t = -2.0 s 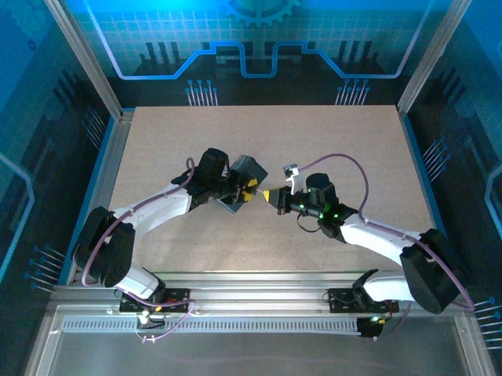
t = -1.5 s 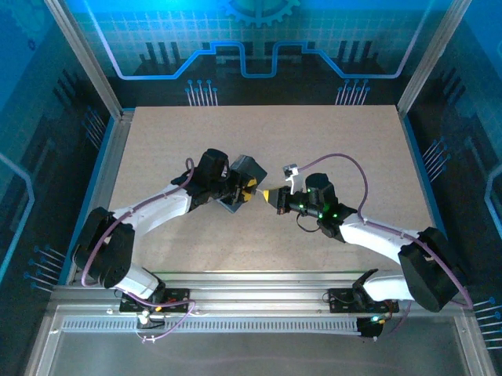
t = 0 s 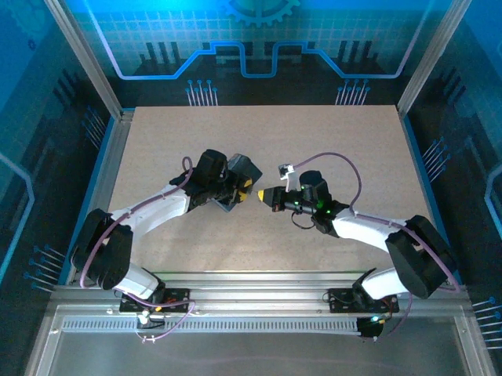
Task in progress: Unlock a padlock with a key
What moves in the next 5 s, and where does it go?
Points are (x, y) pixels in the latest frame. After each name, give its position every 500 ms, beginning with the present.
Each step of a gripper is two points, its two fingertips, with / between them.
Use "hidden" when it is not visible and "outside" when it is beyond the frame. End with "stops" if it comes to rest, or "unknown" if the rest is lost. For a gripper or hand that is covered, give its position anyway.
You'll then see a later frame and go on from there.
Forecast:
small black padlock: (244, 188) (242, 187) (238, 187) (237, 187) (236, 190) stops
small metal keys on a ring: (258, 194) (256, 194) (252, 195) (250, 195) (249, 197) stops
robot's left gripper: (247, 188)/(250, 181) (244, 189)/(248, 182) (241, 188)/(244, 181) (238, 188)/(242, 181) (237, 189)/(241, 183) stops
robot's right gripper: (261, 190)/(261, 190) (257, 191)/(257, 191) (253, 192)/(253, 192) (252, 192)/(252, 192) (251, 193)/(251, 193) (252, 196)/(252, 196) (253, 196)/(253, 196) (252, 196)/(252, 196) (254, 198)/(254, 198) (252, 195)/(252, 195) (250, 195)/(250, 195)

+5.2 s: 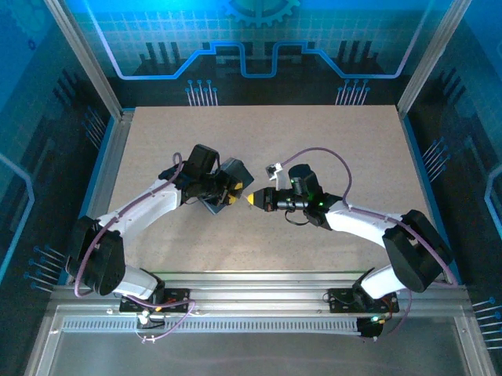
dark blue patterned tin box: (224, 185) (224, 184) (223, 183) (221, 184) (220, 183) (218, 183) (216, 183) (215, 183) (211, 185) (212, 188) (213, 190)
small black padlock: (235, 192) (234, 191) (233, 190) (231, 192) (230, 192) (229, 193) (227, 193) (225, 192) (222, 192) (222, 195) (223, 197)
small metal keys on a ring: (248, 200) (247, 200) (246, 198) (244, 200) (241, 201) (240, 203) (238, 201) (234, 198) (231, 198) (231, 201) (232, 203)
robot's left gripper: (236, 192)/(239, 185) (235, 192)/(239, 185) (235, 190)/(238, 183) (233, 192)/(237, 185) (232, 193)/(236, 186) (229, 193)/(234, 187) (227, 192)/(232, 186) (226, 192)/(231, 186) (222, 193)/(227, 187) (222, 198)/(227, 192) (222, 197)/(227, 191)
robot's right gripper: (250, 195)/(250, 195) (249, 195)/(249, 195) (248, 193)/(248, 193) (245, 196)/(245, 196) (243, 197)/(243, 197) (242, 198)/(242, 198) (239, 197)/(239, 197) (235, 192)/(235, 192) (231, 190)/(233, 190) (246, 189)/(252, 185) (242, 207)/(247, 197)

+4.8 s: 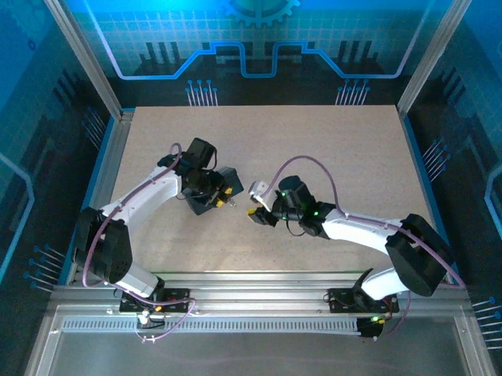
small black padlock: (223, 197) (223, 197) (223, 196) (223, 195) (223, 193) (223, 191) (228, 194) (238, 203) (239, 206) stops
small metal keys on a ring: (232, 203) (232, 203) (231, 202) (231, 201) (232, 198) (233, 196) (238, 199) (250, 210) (250, 215) stops
robot's left gripper: (222, 197)/(227, 191) (223, 197)/(228, 191) (223, 197)/(228, 191) (223, 196)/(229, 190) (223, 193)/(228, 188) (225, 188)/(226, 187) (220, 192)/(230, 180) (206, 180)/(219, 173) (186, 172)/(200, 167) (187, 174)/(202, 170) (188, 180)/(202, 175)
robot's right gripper: (248, 207)/(253, 198) (238, 204)/(242, 193) (233, 200)/(237, 190) (232, 197)/(233, 195) (232, 192)/(232, 192) (231, 190)/(231, 190) (245, 187)/(245, 187) (252, 199)/(253, 199) (247, 203)/(254, 203) (238, 210)/(247, 205) (238, 209)/(244, 204)

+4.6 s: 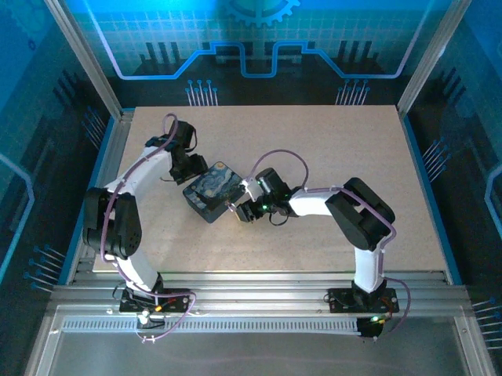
dark blue patterned tin box: (213, 192) (213, 190) (213, 189) (217, 187) (220, 187) (222, 186) (222, 184) (221, 184) (220, 183) (218, 183) (213, 186)
small black padlock: (239, 208) (239, 207) (239, 207) (242, 203) (250, 196) (250, 189) (248, 183) (248, 183) (250, 185) stops
small metal keys on a ring: (249, 217) (249, 216) (249, 216) (249, 213) (255, 207) (255, 204) (254, 197) stops
robot's left gripper: (187, 175)/(202, 170) (187, 180)/(202, 176) (186, 182)/(200, 177) (192, 185)/(205, 180) (194, 186)/(208, 182) (195, 186)/(209, 183) (195, 186)/(209, 182) (194, 185)/(207, 181) (191, 184)/(205, 180) (188, 180)/(203, 175) (181, 177)/(200, 170)
robot's right gripper: (237, 211)/(246, 205) (238, 208)/(244, 204) (238, 205)/(243, 203) (240, 199)/(245, 200) (249, 192)/(255, 193) (249, 186)/(254, 187) (248, 180)/(252, 182) (249, 176)/(249, 176) (245, 183)/(251, 184) (234, 180)/(243, 179) (218, 195)/(227, 194)

